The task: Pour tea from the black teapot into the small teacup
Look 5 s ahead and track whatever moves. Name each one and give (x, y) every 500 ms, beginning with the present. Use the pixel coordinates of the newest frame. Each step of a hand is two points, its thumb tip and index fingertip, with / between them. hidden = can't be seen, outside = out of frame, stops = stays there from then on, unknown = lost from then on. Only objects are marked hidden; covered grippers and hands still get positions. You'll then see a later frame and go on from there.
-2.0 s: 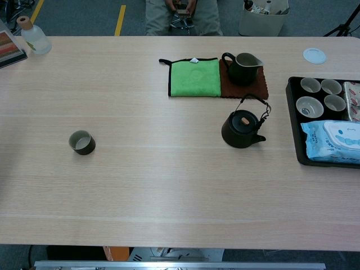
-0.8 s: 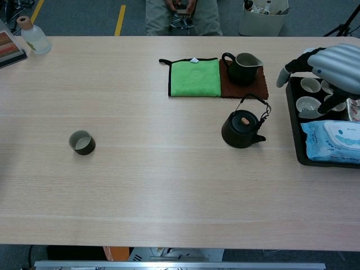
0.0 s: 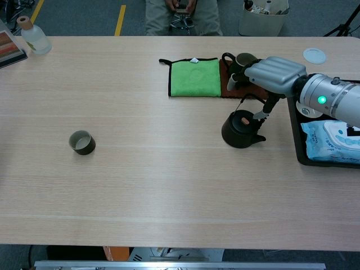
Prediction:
black teapot: (244, 127) (244, 127) (246, 131) (248, 135) (249, 136) (249, 136) (246, 137) (243, 141) stops
right robot hand: (254, 117)/(229, 89) (265, 121)/(241, 95) (279, 128)/(254, 100) (290, 136)/(263, 105) (293, 139)/(260, 96) (287, 126)/(253, 78) (278, 121)/(244, 79) (275, 131)/(240, 93) (272, 151)/(230, 110) (255, 157)/(212, 116) (242, 157)/(201, 115)

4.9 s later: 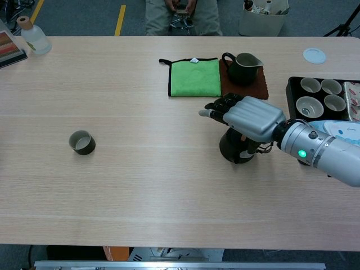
black teapot: (241, 143) (241, 143) (240, 141) (235, 133) (237, 128) (238, 128) stops
right robot hand: (241, 156)/(200, 113) (246, 160)/(204, 120) (242, 158)/(202, 118) (229, 148)/(195, 105) (232, 140)/(200, 94) (255, 128)/(220, 74) (282, 129)/(260, 102) (277, 145)/(254, 119) (280, 149)/(255, 122) (273, 155)/(248, 128) (271, 162)/(247, 137)

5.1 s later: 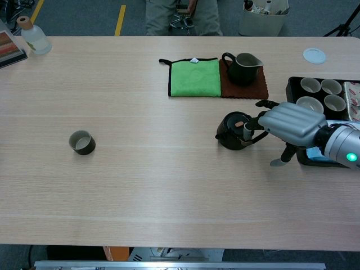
black teapot: (238, 130) (238, 132) (239, 135) (239, 137) (239, 136) (239, 138) (240, 129) (247, 116) (255, 114) (262, 109) (271, 100)
right robot hand: (271, 164)/(247, 139) (270, 169)/(249, 144) (270, 172)/(258, 155) (261, 167)/(263, 153) (251, 157)/(260, 140) (242, 144)/(259, 124) (234, 134)/(264, 113) (237, 119)/(273, 102) (244, 103)/(279, 98) (250, 99)/(287, 92) (260, 90)/(295, 88)

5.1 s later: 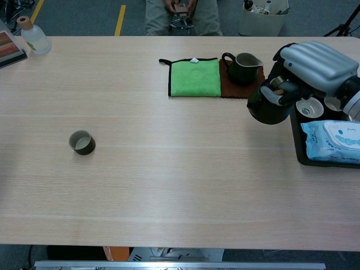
black teapot: (272, 98) (276, 94) (276, 95) (275, 97) (280, 99) (283, 100) (282, 101) (281, 100) (280, 95) (283, 93) (287, 92)
small dark teacup: (82, 143) (82, 143) (82, 143) (82, 143) (82, 143) (82, 143) (83, 143) (91, 137) (122, 130) (144, 144) (154, 147)
left robot hand: outside outside (29, 144)/(46, 114) (61, 146)/(78, 119) (73, 152)/(89, 124) (76, 154)/(90, 129) (78, 154)/(88, 133) (85, 147)/(97, 126) (115, 140)/(128, 119) (137, 153)/(150, 133) (147, 156)/(159, 136)
right robot hand: (262, 88)/(296, 88) (266, 82)/(302, 82) (267, 82)/(303, 83) (266, 83)/(303, 83) (271, 85)/(308, 84) (274, 86)/(311, 85) (273, 87)/(310, 86) (272, 86)/(309, 84) (273, 80)/(311, 79) (277, 78)/(316, 76) (281, 76)/(321, 74)

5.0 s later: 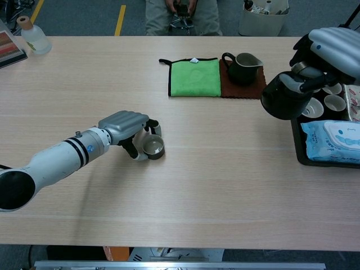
black teapot: (287, 92) (285, 92) (265, 96) (237, 102) (203, 114) (182, 119) (175, 117) (173, 116) (171, 114) (174, 111) (174, 110)
left robot hand: (147, 156)/(159, 136) (145, 152)/(164, 119) (100, 126)/(118, 88) (56, 114)/(70, 67) (41, 116)/(54, 67) (34, 116)/(47, 66) (36, 116)/(49, 66) (36, 116)/(48, 65) (36, 116)/(48, 64) (38, 116)/(50, 65) (39, 117)/(51, 65)
right robot hand: (281, 76)/(321, 74) (278, 76)/(319, 74) (257, 80)/(295, 78) (224, 91)/(255, 86) (186, 106)/(212, 101) (162, 115)/(184, 109) (154, 118)/(173, 111) (152, 120)/(169, 113) (151, 121)/(167, 113) (154, 119)/(170, 110) (156, 119)/(170, 110)

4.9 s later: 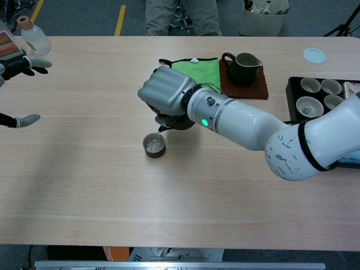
black teapot: (175, 110) (173, 113) (178, 114) (186, 113) (208, 110) (233, 120) (241, 127) (241, 133) stops
left robot hand: (39, 116)/(51, 65) (40, 117)/(51, 66) (42, 117)/(54, 67) (46, 120)/(59, 70) (51, 122)/(66, 73) (56, 124)/(71, 76) (59, 127)/(75, 80) (60, 129)/(76, 83) (62, 130)/(78, 84) stops
right robot hand: (156, 118)/(171, 109) (154, 121)/(169, 112) (158, 119)/(175, 111) (165, 114)/(186, 107) (191, 107)/(214, 102) (220, 115)/(246, 110) (229, 123)/(254, 119) (229, 129)/(254, 125) (231, 130)/(255, 126) (232, 132)/(256, 128) (233, 132)/(256, 129)

